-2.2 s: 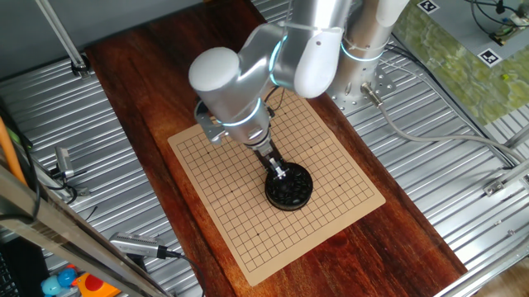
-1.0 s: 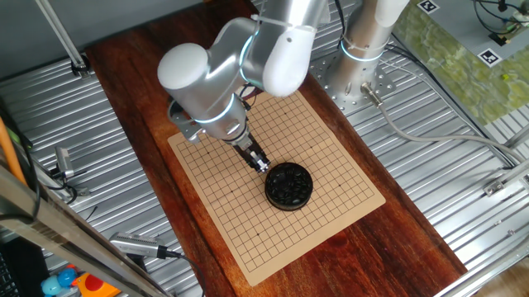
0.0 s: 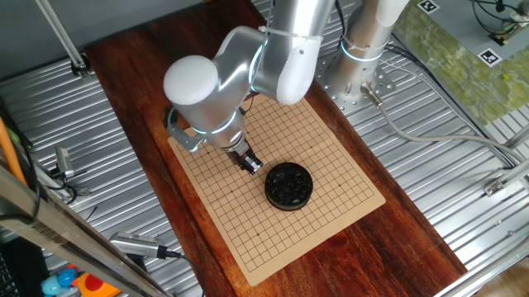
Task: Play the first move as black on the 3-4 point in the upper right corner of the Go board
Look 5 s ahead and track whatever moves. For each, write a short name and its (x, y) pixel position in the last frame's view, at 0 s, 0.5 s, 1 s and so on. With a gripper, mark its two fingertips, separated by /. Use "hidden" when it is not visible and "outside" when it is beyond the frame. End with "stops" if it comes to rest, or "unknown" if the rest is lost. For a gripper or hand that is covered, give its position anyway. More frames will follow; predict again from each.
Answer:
black Go stone: (255, 172) (247, 175) (243, 176) (243, 176) (243, 175) (243, 175) (242, 176) (242, 175) (239, 170) (236, 166) (221, 160)
gripper: (251, 169)/(250, 168) (241, 172)/(240, 171) (237, 174)/(236, 173) (236, 174)/(235, 173) (237, 173)/(236, 173) (236, 174)/(236, 173) (236, 175)/(235, 174) (236, 174)/(236, 173) (236, 174)/(235, 173) (229, 164)/(228, 164) (210, 150)/(209, 150)

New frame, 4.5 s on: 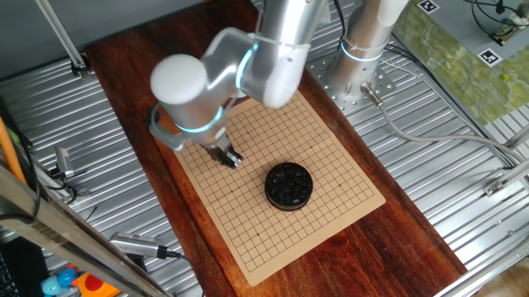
black Go stone: (236, 166) (221, 160) (206, 153) (198, 151) (198, 152) (201, 152) stops
gripper: (229, 164)/(228, 164) (210, 150)/(209, 150) (197, 148)/(196, 148) (190, 154)/(189, 154) (191, 153)/(190, 153) (194, 153)/(193, 152) stops

